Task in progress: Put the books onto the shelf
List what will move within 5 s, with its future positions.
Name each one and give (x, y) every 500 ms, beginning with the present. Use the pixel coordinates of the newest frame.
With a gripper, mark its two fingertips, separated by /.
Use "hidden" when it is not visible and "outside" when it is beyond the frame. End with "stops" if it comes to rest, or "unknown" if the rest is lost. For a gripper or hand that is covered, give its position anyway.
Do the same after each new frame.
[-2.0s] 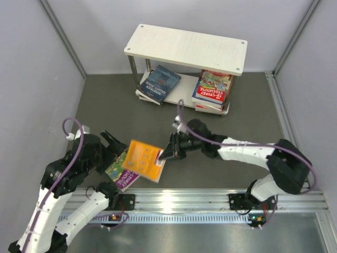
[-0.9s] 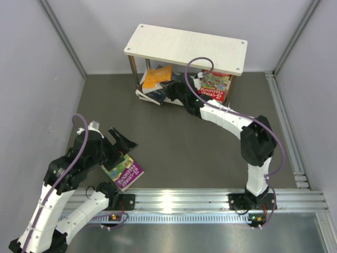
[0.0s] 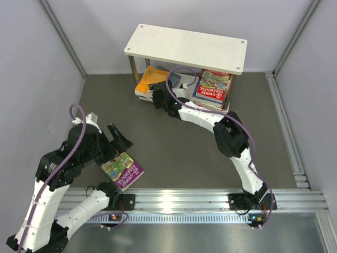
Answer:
purple book: (120, 168) (120, 168) (120, 168) (120, 168) (121, 168) (124, 166) (125, 166) (130, 167) (157, 169) (161, 169) (161, 169)
robot's left gripper: (115, 153)/(132, 143) (114, 156)/(130, 145) (118, 168)/(135, 156) (117, 181)/(130, 168) (120, 178)/(133, 168) (125, 169)/(139, 162) (109, 142)/(122, 130) (110, 158)/(120, 147) (162, 147)/(175, 140) (140, 150)/(154, 141) (142, 174)/(156, 164)
robot's right gripper: (149, 86)/(153, 98) (147, 100)/(154, 115) (138, 139)/(152, 146) (150, 162)/(164, 166) (155, 164)/(169, 167) (140, 153)/(153, 157) (157, 157)/(170, 161) (176, 148)/(189, 153) (184, 154)/(196, 160) (181, 158)/(192, 165) (168, 162)/(177, 170)

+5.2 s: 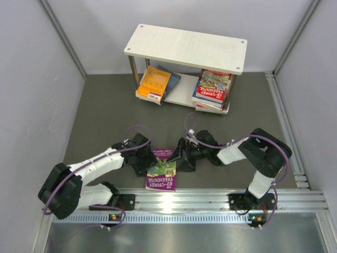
purple book: (161, 169) (163, 166) (162, 164) (155, 154) (145, 134) (148, 95) (151, 85) (154, 79) (159, 72) (161, 74) (162, 77)
robot's left gripper: (149, 174)/(160, 167) (155, 168)/(158, 166) (155, 161)/(158, 158) (148, 169)/(159, 159) (132, 150)/(148, 140) (118, 152)/(134, 141) (113, 159)/(129, 147) (111, 161)/(127, 149) (108, 162)/(123, 150) stops
robot's right gripper: (167, 161)/(176, 170) (168, 161)/(177, 170) (164, 167)/(172, 174) (167, 171)/(168, 173) (152, 144)/(154, 145) (155, 100)/(157, 102) (155, 94)/(156, 96) (153, 85)/(154, 87) (159, 80)/(160, 82) (158, 81)/(161, 88) (154, 83)/(159, 93)

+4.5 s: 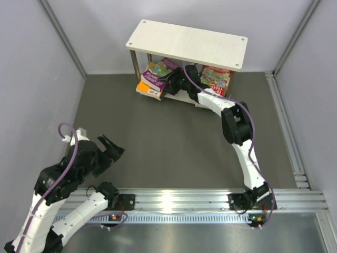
orange book: (154, 81) (154, 81) (154, 81) (154, 81) (155, 83) (155, 85) (155, 85) (155, 85) (155, 85) (157, 85) (159, 86)
purple book: (161, 74) (162, 77) (164, 80) (172, 84) (176, 87) (177, 89) (177, 88) (178, 85) (178, 81) (180, 82) (181, 85)
robot's left gripper: (108, 162)/(123, 150) (109, 163)/(124, 150) (109, 163)/(124, 150) (110, 164)/(125, 150) (112, 165)/(126, 152) (112, 165)/(127, 152) (112, 165)/(127, 153) (112, 166)/(128, 154) (113, 166)/(129, 155) stops
robot's right gripper: (158, 81)/(161, 88) (154, 83)/(160, 93) (152, 87)/(158, 97) (159, 94)/(168, 103) (170, 99)/(181, 108) (171, 95)/(180, 105) (170, 95)/(180, 106) (168, 89)/(177, 102) (164, 90)/(170, 100) (169, 97)/(171, 100) (175, 104)/(178, 106)

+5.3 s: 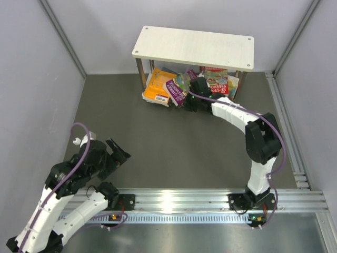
orange book: (160, 86) (160, 86) (162, 90) (160, 90) (161, 85) (162, 83) (167, 83) (170, 83) (171, 83) (172, 80) (172, 78)
purple book: (182, 87) (182, 89) (183, 92) (184, 92) (185, 88) (187, 85) (191, 84) (195, 92) (196, 94) (196, 93) (197, 99)
white two-tier shelf: (192, 67) (192, 69) (193, 72) (193, 71) (196, 69) (197, 68) (202, 68) (205, 69) (207, 69) (209, 67) (210, 66)
dark blue book: (165, 86) (165, 86) (167, 90) hidden hidden (168, 84) (172, 83) (176, 84) (177, 84) (177, 81) (177, 80)
red illustrated book: (215, 82) (214, 83) (215, 86) (215, 86) (216, 84) (221, 83) (229, 85) (232, 86) stops
robot's left gripper: (114, 168)/(129, 156) (119, 163)/(134, 151) (152, 124)/(169, 118) (179, 101)/(190, 96) (188, 88)/(192, 86) (194, 89)/(202, 85) (202, 84)/(213, 80) (198, 90)/(212, 86) (164, 78)/(178, 73) (174, 88)/(187, 87) (179, 104)/(191, 105)
robot's right gripper: (180, 106)/(180, 106) (179, 107)/(189, 112) (207, 107)/(219, 108) (230, 126)/(245, 128) (247, 141)/(264, 144) (252, 143)/(269, 148) (253, 143)/(270, 148) (250, 148)/(269, 152) (241, 145)/(259, 150) (234, 139)/(250, 146) (235, 138)/(251, 145)

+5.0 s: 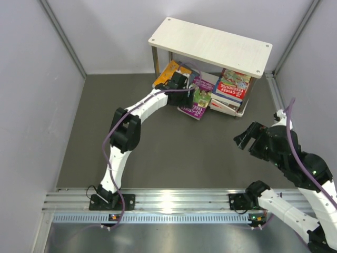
purple book: (197, 99) (195, 110) (194, 111) (195, 111) (197, 112) (193, 111) (189, 109) (185, 103) (181, 87) (175, 75) (174, 74)
red illustrated book: (234, 84) (234, 84) (234, 84) (234, 84) (234, 84) (234, 84) (234, 84) (234, 84) (234, 84) (236, 80) (237, 75)
robot's left gripper: (179, 105)/(192, 106) (178, 115)/(193, 117) (175, 122)/(189, 120) (181, 116)/(191, 114) (190, 118)/(192, 117) (181, 110)/(184, 109) (180, 109)/(181, 108) (177, 114)/(179, 112) (146, 116)/(161, 111) (135, 134)/(151, 129) (133, 138)/(149, 134)
robot's right gripper: (236, 138)/(252, 145) (237, 138)/(254, 145) (239, 139)/(256, 146) (239, 142)/(257, 149) (238, 142)/(255, 148) (206, 133)/(221, 136) (192, 119)/(202, 124) (192, 115)/(193, 116) (185, 96)/(187, 98) (176, 73)/(177, 76) (175, 78)/(176, 80)

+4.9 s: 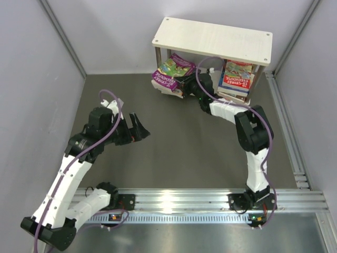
purple book: (173, 75) (178, 72) (176, 74) (178, 75) stops
robot's left gripper: (133, 137)/(149, 133) (133, 142)/(149, 138) (135, 141)/(151, 137) (136, 141)/(151, 137) (137, 141)/(152, 137) (138, 138)/(154, 133) (128, 120)/(145, 115) (108, 138)/(125, 136) (105, 127)/(121, 123) (111, 122)/(126, 120) (111, 124)/(127, 123)
robot's right gripper: (175, 78)/(176, 81) (180, 75)/(182, 79) (177, 73)/(182, 83) (179, 82)/(188, 91) (181, 86)/(192, 96) (175, 101)/(189, 109) (198, 129)/(210, 123) (231, 128)/(247, 129) (228, 125)/(247, 128) (224, 130)/(244, 131) (231, 128)/(251, 129)

